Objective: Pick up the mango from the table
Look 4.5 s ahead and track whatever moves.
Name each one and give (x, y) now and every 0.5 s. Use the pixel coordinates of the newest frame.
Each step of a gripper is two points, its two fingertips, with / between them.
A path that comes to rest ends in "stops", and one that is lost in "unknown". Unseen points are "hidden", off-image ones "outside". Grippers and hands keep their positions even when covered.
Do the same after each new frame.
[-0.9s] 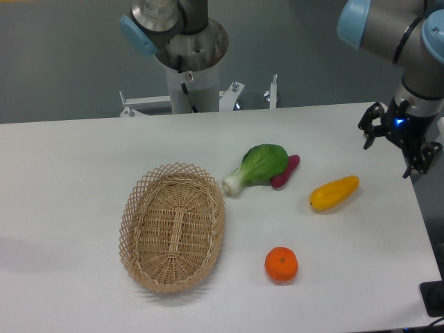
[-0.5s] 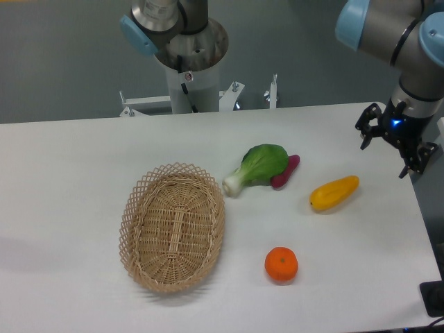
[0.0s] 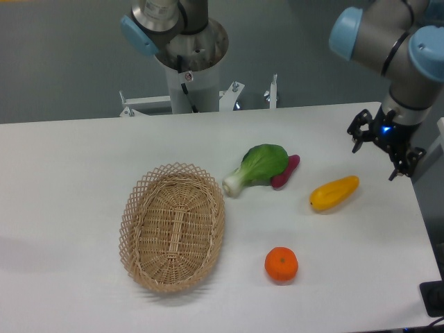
yellow mango: (334, 193) (334, 193) (334, 193) (334, 193) (334, 193) (335, 194) (343, 200) (329, 214) (287, 223) (275, 224)
gripper: (390, 176)/(357, 151) (378, 187)/(347, 164) (370, 191)/(344, 166) (359, 192)/(334, 168) (350, 198)/(325, 176) (346, 195)/(332, 183) (358, 201)/(344, 190) (347, 215)/(329, 203) (303, 225)/(283, 214) (294, 226)/(274, 214)

